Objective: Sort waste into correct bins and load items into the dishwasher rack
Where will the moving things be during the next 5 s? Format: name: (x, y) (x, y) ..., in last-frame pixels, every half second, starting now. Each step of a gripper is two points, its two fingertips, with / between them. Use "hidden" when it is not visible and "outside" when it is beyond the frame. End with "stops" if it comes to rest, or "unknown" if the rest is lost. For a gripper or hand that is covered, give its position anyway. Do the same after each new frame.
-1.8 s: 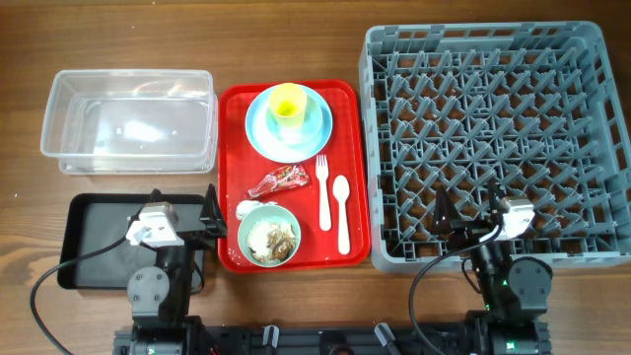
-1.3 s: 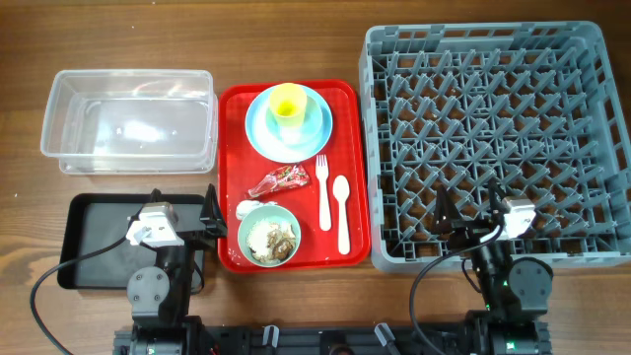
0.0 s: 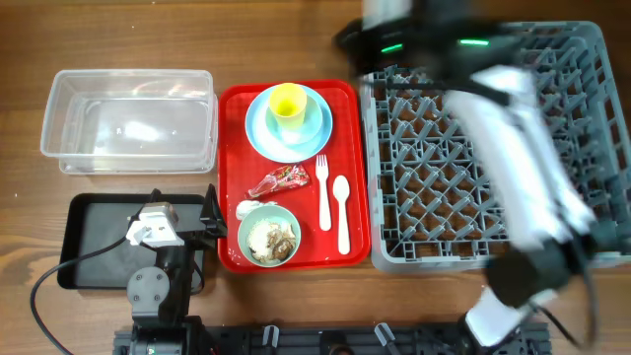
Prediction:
yellow cup: (288, 106) (293, 93) (298, 80) (304, 67) (367, 108) (384, 135) (393, 141) (400, 147) stops
robot's right gripper: (320, 55)/(326, 52) (266, 106)/(280, 94) (280, 117)/(283, 114) (305, 80)/(306, 79) (388, 111)/(388, 111) (394, 140)/(394, 140) (406, 146)/(405, 147) (449, 151)/(454, 154) (317, 127)/(337, 109) (282, 146)/(294, 132) (289, 140)/(289, 139)

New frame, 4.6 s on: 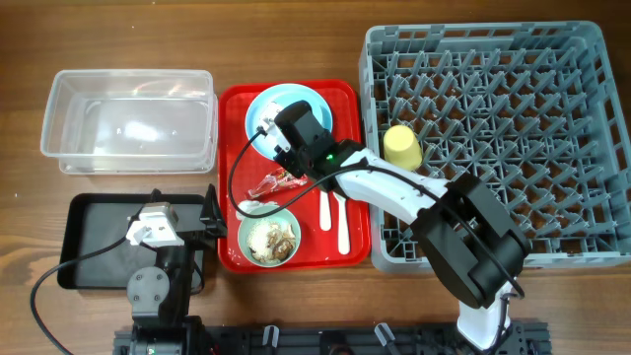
light blue bowl: (294, 116) (294, 115) (390, 137) (414, 191) (439, 188) (449, 190) hidden (449, 190) stops
robot's right gripper: (285, 143)/(291, 135) (284, 129)/(284, 129) (391, 132)/(391, 132) (434, 183)/(434, 183) (450, 187)/(450, 188) (487, 165)/(499, 174) (361, 138)/(384, 132) (330, 193)/(346, 188) (337, 202)/(351, 198) (335, 196)/(348, 192) (334, 191)/(343, 187)

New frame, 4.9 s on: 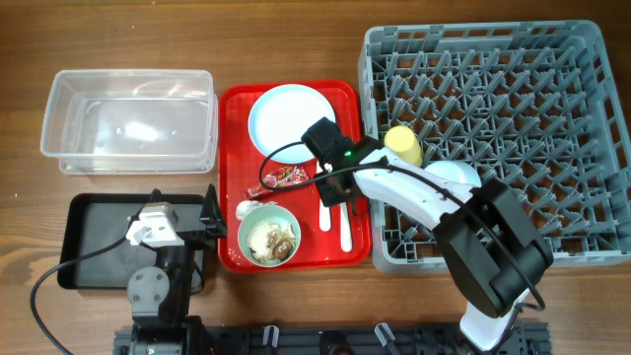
white plastic fork: (323, 192) (323, 192) (323, 191) (320, 185) (330, 170) (391, 130) (440, 101) (441, 108) stops
red candy wrapper: (280, 180) (280, 180) (278, 181) (270, 186) (263, 189) stops
robot's right gripper: (333, 192)/(344, 187) (337, 184)/(338, 184) (320, 165)/(334, 159) (322, 199)/(326, 196) (317, 152)/(320, 151) (444, 88)/(447, 88) (436, 97)/(443, 96) (434, 88)/(451, 88) (431, 86)/(456, 87) (443, 86)/(447, 86) (436, 76)/(467, 81)

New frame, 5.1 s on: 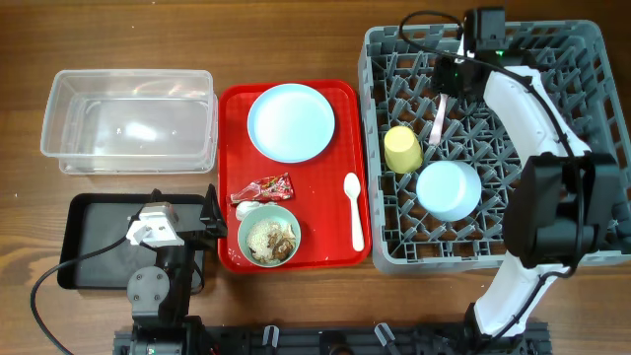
white plastic fork: (442, 108) (442, 108) (443, 94) (450, 91) stops
white plastic spoon: (355, 211) (355, 211) (355, 211) (355, 211) (355, 211) (351, 210) (345, 208) (338, 206) (373, 147) (448, 118) (451, 117)
robot's right gripper: (436, 81)/(462, 85) (435, 94)/(450, 97) (452, 65)/(458, 65) (444, 65)/(459, 64) (359, 137)/(372, 135) (336, 235)/(356, 228) (341, 215)/(361, 209) (340, 213)/(343, 212) (378, 88)/(381, 87) (444, 85)/(455, 83) (341, 105)/(352, 100)

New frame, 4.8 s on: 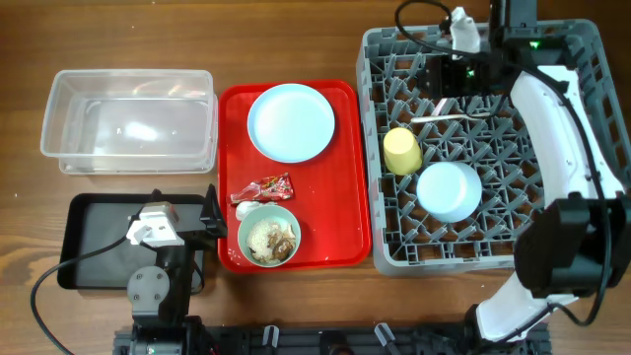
light blue plate: (291, 123) (291, 123) (291, 123) (291, 123) (293, 122) (323, 105) (423, 44) (427, 56) (431, 65) stops
robot's right gripper: (410, 81)/(424, 80) (283, 170)/(300, 156) (263, 142)/(297, 115) (289, 111)/(321, 93) (251, 153)/(269, 137) (269, 148)/(269, 148) outside (463, 41)/(463, 41) (461, 43)/(472, 61) (495, 54)/(520, 77) (507, 61)/(539, 85)

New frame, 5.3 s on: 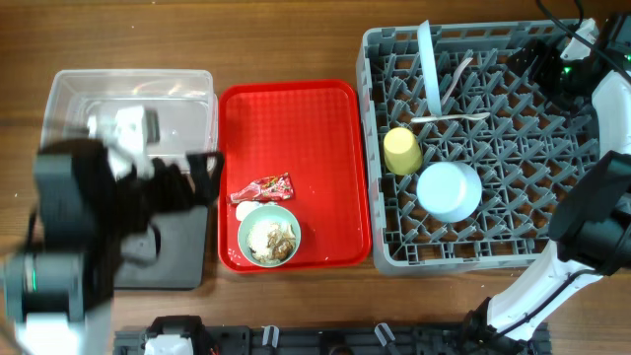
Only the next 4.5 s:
green bowl with food scraps: (269, 236) (269, 236) (269, 236) (269, 236) (269, 236) (269, 236) (269, 236) (222, 234) (162, 231) (135, 216)
robot's left gripper: (166, 158)/(220, 153) (245, 182)/(250, 181) (242, 194)/(265, 191) (244, 204)/(262, 200) (256, 172)/(256, 172) (237, 184)/(251, 180) (286, 235)/(308, 236) (286, 242)/(286, 242) (236, 199)/(236, 199) (136, 189)/(137, 189)

